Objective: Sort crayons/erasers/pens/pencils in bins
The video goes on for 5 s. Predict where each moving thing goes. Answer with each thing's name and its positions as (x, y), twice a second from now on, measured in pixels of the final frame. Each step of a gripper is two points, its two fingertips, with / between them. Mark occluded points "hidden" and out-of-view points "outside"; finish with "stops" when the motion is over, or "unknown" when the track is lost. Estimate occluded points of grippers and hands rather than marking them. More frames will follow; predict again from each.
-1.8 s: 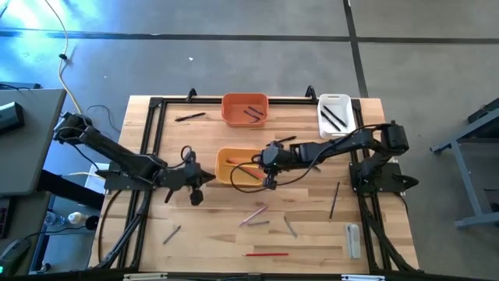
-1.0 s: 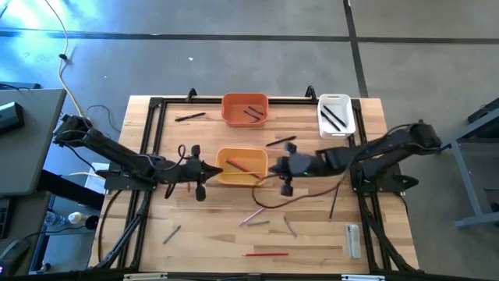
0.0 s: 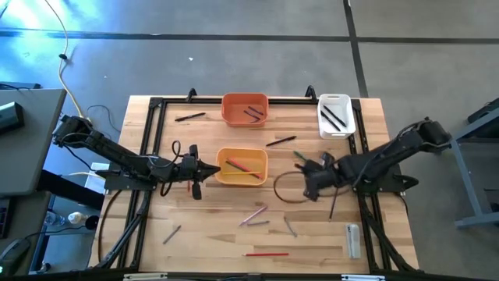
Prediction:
green pen: (306, 161) (306, 161) (306, 161) (310, 153) (313, 146) (329, 125) (335, 116) stops
robot's left gripper: (221, 169)/(221, 169) (221, 170)/(221, 170) (221, 171)/(221, 171) (221, 171)/(221, 171) (221, 171)/(221, 171) (221, 172)/(221, 172) (221, 173)/(221, 173) (221, 172)/(221, 172) (221, 158)/(221, 158) (222, 145)/(222, 145) (223, 147)/(223, 147)
robot's right gripper: (307, 175)/(307, 175) (293, 152)/(295, 149) (302, 158)/(306, 151) (303, 160)/(305, 156) (306, 145)/(307, 144) (331, 107)/(331, 107) (327, 113)/(328, 113) (327, 109)/(332, 107) (328, 108)/(328, 108) (302, 113)/(302, 113) (280, 144)/(280, 144)

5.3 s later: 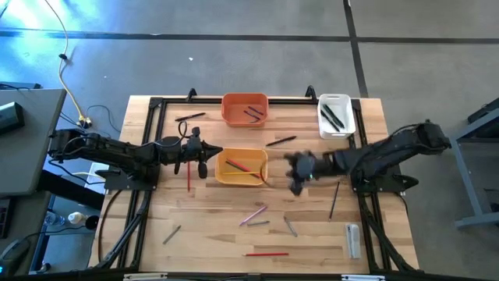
grey crayon: (290, 226) hidden hidden hidden hidden hidden hidden hidden hidden hidden (256, 109)
robot's left gripper: (223, 150)/(223, 150) (223, 151)/(223, 151) (224, 160)/(224, 160) (224, 161)/(224, 161) (224, 164)/(224, 164) (223, 173)/(223, 173) (223, 168)/(223, 168) stops
robot's right gripper: (286, 175)/(286, 175) (294, 215)/(294, 215) (291, 226)/(294, 221) (290, 224)/(293, 220) (289, 213)/(289, 212) (269, 148)/(269, 148) (248, 106)/(248, 106) (249, 110)/(249, 109) (248, 109)/(248, 107) (251, 107)/(251, 107) (281, 118)/(281, 118)

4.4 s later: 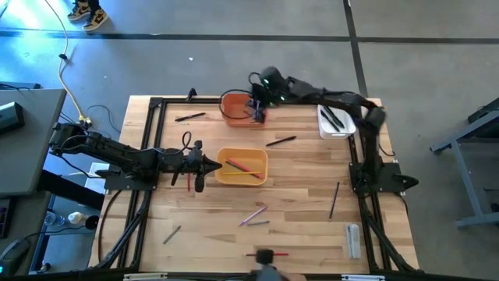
red pencil: (189, 173) (189, 173) (189, 173) (189, 173) (188, 173) (189, 173) (191, 172) (193, 171) (201, 162) (225, 159) (245, 163)
robot's left gripper: (222, 166)/(222, 166) (223, 164)/(223, 164) (197, 170)/(197, 170) (188, 177)/(193, 179) (185, 177)/(189, 178) (186, 180)/(190, 182) (185, 183)/(186, 183) (187, 179)/(188, 179) (191, 169)/(191, 169) (225, 159)/(225, 160) (236, 169)/(236, 169)
robot's right gripper: (247, 106)/(247, 106) (275, 117)/(275, 117) (292, 121)/(292, 121) stops

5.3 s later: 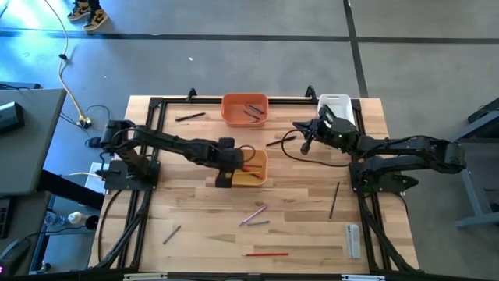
pink pen: (253, 216) (253, 216) (253, 216) (253, 216) (253, 216) (253, 216) (253, 216) (254, 221) (250, 208) (248, 203) (248, 203)
robot's left gripper: (234, 164)/(234, 164) (233, 158)/(233, 160) (230, 147)/(230, 147) (232, 190)/(232, 190) (241, 218)/(242, 220) (241, 218)/(243, 226) (241, 218)/(242, 223) (240, 219)/(240, 220) (239, 200)/(239, 200) (232, 202)/(232, 202) (233, 209)/(233, 211)
robot's right gripper: (292, 124)/(292, 124) (292, 124)/(292, 124) (292, 124)/(292, 124) (292, 124)/(292, 124) (292, 125)/(292, 125) (290, 130)/(290, 130) (290, 130)/(290, 130) (289, 131)/(289, 131) (287, 139)/(287, 139) (285, 161)/(285, 158) (282, 185)/(282, 177)

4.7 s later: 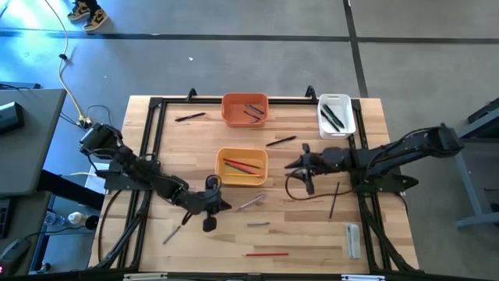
pink pen: (248, 203) (249, 203) (250, 205) (251, 206) (254, 206) (259, 204) (264, 202) hidden hidden hidden hidden
robot's left gripper: (232, 208)/(232, 208) (235, 208)/(236, 214) (238, 206)/(240, 212) (240, 209)/(240, 209) (242, 208)/(242, 208) (243, 207)/(243, 207) (244, 209)/(244, 211) (229, 192)/(229, 193) (225, 181)/(225, 182) stops
robot's right gripper: (285, 175)/(284, 169) (279, 190)/(279, 181) (281, 193)/(281, 184) (274, 204)/(274, 193) (269, 208)/(268, 196) (269, 205)/(269, 201) (270, 203)/(270, 202) (289, 184)/(289, 182) (335, 126)/(336, 125) stops

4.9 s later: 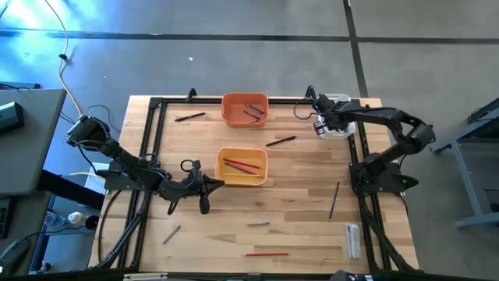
grey crayon: (258, 224) (258, 224) (258, 224) (258, 224) (258, 224) (258, 224) (258, 224) (260, 194) (262, 156) hidden hidden
robot's right gripper: (334, 123)/(335, 122) (330, 118)/(336, 116) (315, 126)/(315, 126) (286, 186)/(286, 186) (271, 220)/(271, 213) (268, 228)/(266, 220) (264, 225)/(263, 219) (266, 216)/(266, 215) (267, 174)/(267, 173) (257, 113)/(257, 111) (251, 107)/(251, 106)

